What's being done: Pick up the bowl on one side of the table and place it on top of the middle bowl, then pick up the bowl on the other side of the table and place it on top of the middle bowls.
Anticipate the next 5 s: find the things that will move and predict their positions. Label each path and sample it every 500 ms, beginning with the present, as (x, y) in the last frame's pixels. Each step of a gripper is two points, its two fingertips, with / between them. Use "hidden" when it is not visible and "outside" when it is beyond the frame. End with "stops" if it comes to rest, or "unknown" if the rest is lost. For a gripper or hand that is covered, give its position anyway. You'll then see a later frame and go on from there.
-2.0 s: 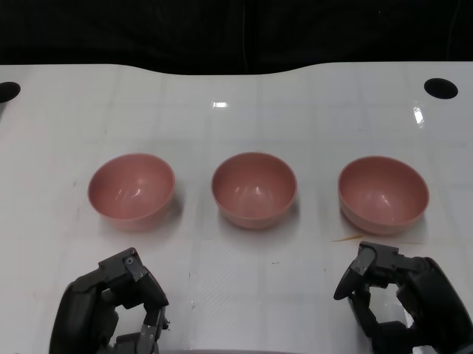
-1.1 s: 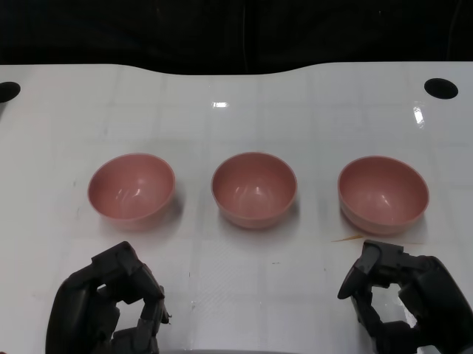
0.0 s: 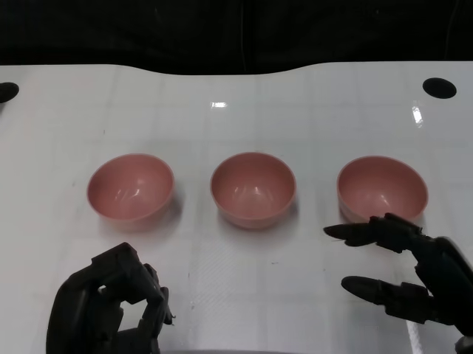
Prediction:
pink bowl: (384, 195) (384, 195) (384, 195) (382, 193) (378, 186) (374, 180) (337, 143) (286, 146) (260, 159) (248, 182) (244, 179)
left gripper: (163, 290)/(163, 300) (164, 291)/(164, 302) (164, 290)/(163, 302) (166, 291)/(165, 303) (166, 290)/(167, 302) (166, 290)/(169, 301) (168, 289)/(171, 301) stops
right gripper: (341, 282)/(324, 229) (348, 271)/(332, 194) (356, 251)/(341, 176) (364, 240)/(350, 176) (361, 231)/(350, 185) (359, 223)/(350, 194) (323, 193)/(321, 172) (281, 199)/(278, 176) (261, 209)/(254, 183) (257, 220)/(241, 192) (252, 221)/(229, 188)

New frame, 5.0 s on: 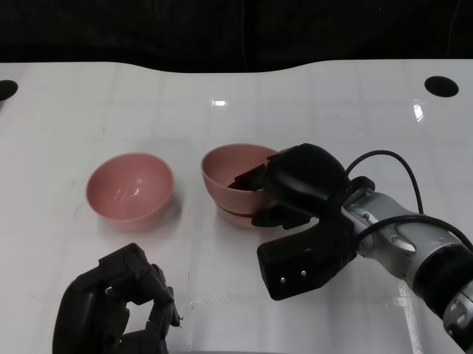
pink bowl: (244, 179) (246, 187) (247, 188) (246, 188) (250, 184) stops
left gripper: (169, 289)/(173, 302) (169, 289)/(174, 302) (169, 290)/(173, 303) (170, 292)/(173, 305) (170, 292)/(171, 304) (170, 291)/(170, 304) (169, 289)/(167, 303) (164, 287)/(168, 294) (171, 280)/(184, 257) (155, 260)/(164, 186) (152, 246)/(152, 168)
right gripper: (252, 221)/(228, 187) (250, 226)/(219, 183) (261, 232)/(230, 182) (267, 245)/(236, 190) (263, 244)/(232, 184) (266, 239)/(238, 186) (283, 251)/(261, 223) (317, 268)/(297, 265) (343, 292)/(324, 298) (350, 295)/(331, 302) (350, 291)/(331, 297)

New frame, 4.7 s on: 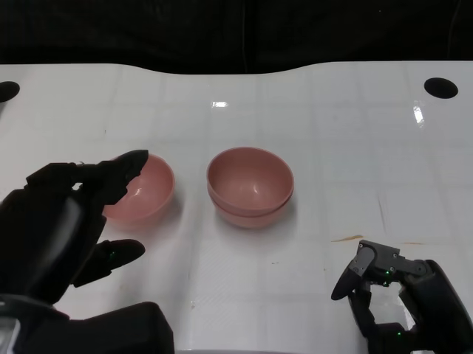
pink bowl: (250, 184) (250, 184) (250, 184) (250, 184) (250, 184) (261, 187) stops
pink bowl: (250, 190) (250, 190) (250, 190) (250, 190) (250, 190) (261, 194) stops
pink bowl: (131, 192) (131, 192) (129, 188) (126, 182) (141, 161) (187, 123) (225, 113) (241, 133) (251, 159) (262, 184) (262, 183)
left gripper: (144, 249)/(148, 152) (157, 244)/(154, 178) (157, 235)/(155, 188) (154, 225)/(154, 194) (150, 199)/(154, 176) (162, 160)/(167, 150) (189, 146)/(197, 139) (206, 164)/(215, 157) (220, 189)/(229, 181) (234, 213)/(243, 205) (235, 223)/(249, 174)

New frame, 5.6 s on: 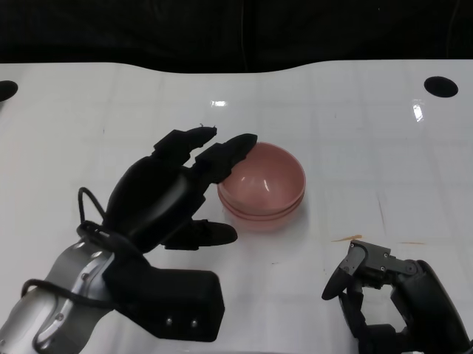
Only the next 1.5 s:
left gripper: (237, 235)/(256, 137) (219, 250)/(226, 167) (168, 271)/(181, 257) (148, 284)/(160, 288)

